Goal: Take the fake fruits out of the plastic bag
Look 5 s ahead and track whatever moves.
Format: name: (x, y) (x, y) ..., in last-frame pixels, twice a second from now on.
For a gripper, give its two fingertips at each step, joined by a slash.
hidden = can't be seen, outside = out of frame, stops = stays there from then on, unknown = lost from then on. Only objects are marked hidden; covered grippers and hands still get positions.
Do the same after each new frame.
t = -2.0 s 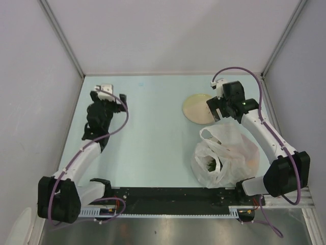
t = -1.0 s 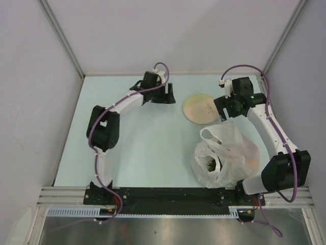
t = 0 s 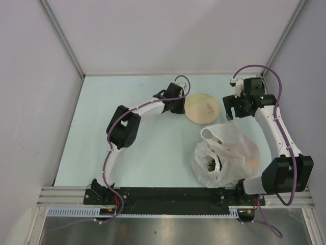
round beige and green plate: (201, 109) (201, 109) (201, 109) (202, 109) (184, 122) (170, 148) (170, 156) stops
robot's left gripper: (184, 113)/(184, 113) (174, 119)/(175, 120) (187, 106)/(188, 106) (189, 112)/(189, 112) (171, 129)/(171, 129) (175, 166)/(175, 166) (164, 164)/(170, 169) (170, 109)/(181, 119) (174, 117)/(178, 134) (193, 152)/(191, 167) (209, 167)/(212, 182)
robot's right gripper: (228, 117)/(245, 113) (227, 117)/(243, 112) (226, 119)/(242, 115) (226, 120)/(242, 116) (220, 121)/(235, 116) (205, 109)/(219, 103) (207, 92)/(223, 87) (217, 101)/(233, 92) (224, 124)/(240, 114) (217, 130)/(230, 118) (215, 130)/(226, 117)

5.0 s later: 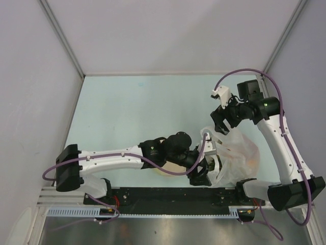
white plastic bag: (225, 156) (225, 156) (226, 154) (206, 131) (163, 87) (152, 95) (142, 104) (135, 108) (138, 110) (138, 96) (151, 80)
fake pineapple: (221, 162) hidden hidden hidden (153, 83) hidden hidden hidden hidden hidden hidden
robot's left gripper: (209, 167)/(211, 183) (214, 155)/(223, 168) (220, 164)/(220, 165) (197, 119)/(197, 119) (148, 68)/(148, 68) (133, 119)/(133, 119) (124, 116)/(136, 129) (134, 128)/(144, 136) (143, 123)/(143, 123) (146, 76)/(146, 76) (153, 46)/(153, 46)
robot's right gripper: (216, 130)/(226, 117) (213, 133)/(223, 120) (209, 127)/(209, 127) (197, 85)/(197, 85) (182, 59)/(182, 59) (168, 96)/(169, 93) (166, 100)/(175, 83) (156, 121)/(160, 115) (148, 112)/(153, 105) (176, 73)/(186, 68) (193, 63)/(204, 57)

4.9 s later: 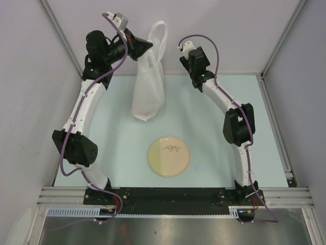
white plastic bag: (149, 79) (164, 94) (164, 94) (164, 95) (166, 91) (176, 76) (180, 85) (182, 92) (179, 94) (177, 100) (182, 106)
fake pineapple: hidden hidden hidden hidden hidden hidden hidden (168, 91) (166, 91) (163, 98) (162, 106)
red fake pepper: hidden (162, 87) (161, 87) (159, 88) (162, 85) hidden hidden (199, 88) hidden (185, 95) hidden
robot's left gripper: (153, 44)/(153, 44) (153, 91)/(153, 91) (151, 96)/(151, 96) (150, 99)/(150, 99) (148, 98)/(148, 98) (150, 42)/(150, 42) (163, 88)/(163, 88) (156, 106)/(156, 106) (156, 108)/(156, 108) (154, 117)/(154, 117) (154, 119)/(154, 119)
robot's right gripper: (193, 64)/(204, 58) (188, 44)/(205, 35) (176, 70)/(187, 56) (173, 72)/(178, 58) (170, 58)/(170, 58) (211, 14)/(211, 14) (227, 72)/(227, 72) (196, 99)/(211, 91) (178, 109)/(179, 108) (167, 104)/(173, 101) (174, 121)/(179, 118)

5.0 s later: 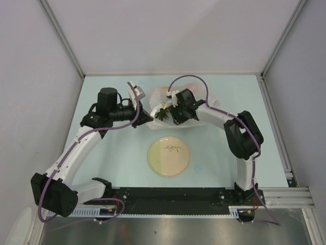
white plastic bag: (182, 106) (179, 106) (179, 106) (180, 104) (182, 102) (179, 98) (175, 96) (169, 92) (172, 99) stops
fake pineapple: (162, 106) (163, 106) (164, 105) (167, 102) (171, 99) (174, 97) (167, 96) (167, 124) (157, 150) (155, 153) (156, 150)
yellow fake mango: hidden hidden hidden hidden (182, 110) (180, 109) (181, 108) hidden (176, 109) stops
red fake pepper: hidden (187, 95) (186, 98) (189, 99) (192, 101) (192, 102) (189, 103) (188, 94) hidden (185, 95) hidden
robot's left gripper: (154, 119)/(154, 119) (154, 118)/(154, 118) (153, 116)/(153, 116) (152, 109)/(152, 109) (153, 93)/(153, 93) (153, 81)/(153, 81) (155, 76)/(155, 76) (143, 63)/(158, 70) (115, 69)/(133, 72) (115, 79)/(132, 82) (116, 81)/(132, 83)
robot's right gripper: (174, 122)/(179, 119) (164, 108)/(175, 104) (164, 117)/(165, 116) (171, 106)/(171, 106) (183, 99)/(183, 99) (183, 116)/(183, 116) (180, 104)/(180, 104) (176, 130)/(176, 130) (171, 148)/(171, 148) (168, 151)/(168, 151) (168, 147)/(168, 147)

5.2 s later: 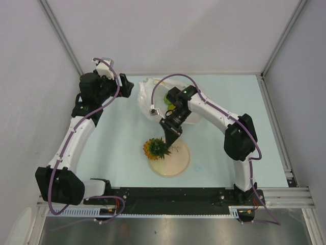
white plastic bag: (172, 100) (172, 100) (172, 100) (173, 100) (174, 101) (176, 101) (178, 103) stops
yellow fake mango: (176, 109) (176, 109) (176, 109) (176, 109) (176, 109) (176, 109) (176, 110) (175, 108) (177, 117) (182, 135) (182, 143)
red fake pepper: hidden hidden (185, 95) hidden hidden hidden (188, 101) (188, 101) (188, 100) (188, 98) (188, 97)
robot's left gripper: (116, 81)/(133, 84) (118, 82)/(134, 85) (118, 82)/(134, 85) (119, 82)/(135, 85) (123, 88)/(138, 93) (132, 94)/(145, 99) (143, 102)/(143, 102) (143, 102)/(143, 102) (143, 102)/(143, 102) (144, 100)/(144, 100) (145, 100)/(145, 100)
robot's right gripper: (167, 147)/(167, 147) (167, 148)/(167, 148) (169, 149)/(169, 149) (167, 144)/(169, 139) (168, 136)/(172, 128) (176, 112)/(182, 106) (181, 115)/(189, 105) (179, 114)/(184, 104) (178, 111)/(183, 102) (185, 139)/(188, 131) (182, 149)/(187, 144)

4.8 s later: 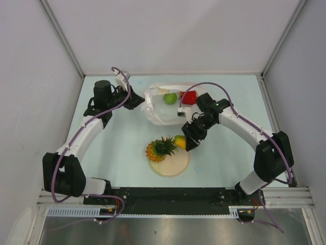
fake pineapple: (160, 150) (162, 153) (167, 158) (175, 172) (176, 182) (177, 184) (177, 183) (177, 182) (177, 172) (176, 160) (173, 154)
yellow fake mango: (184, 142) (179, 143) (174, 144) (172, 143) (171, 140) (171, 139) (171, 139) (171, 139) (171, 139) (171, 139) hidden
robot's left gripper: (145, 99)/(145, 99) (145, 100)/(145, 100) (145, 100)/(145, 100) (144, 99)/(144, 99) (141, 98)/(145, 99) (137, 97)/(147, 101) (135, 99)/(146, 104) (132, 100)/(143, 104) (132, 100)/(143, 104) (125, 99)/(136, 102) (123, 101)/(134, 103)
robot's right gripper: (187, 150)/(191, 143) (179, 148)/(185, 145) (174, 150)/(180, 147) (172, 148)/(180, 143) (175, 145)/(184, 137) (186, 162)/(185, 146) (187, 180)/(184, 165) (187, 181)/(186, 176) (190, 166)/(190, 166) (197, 154)/(197, 154) (177, 155)/(177, 155)

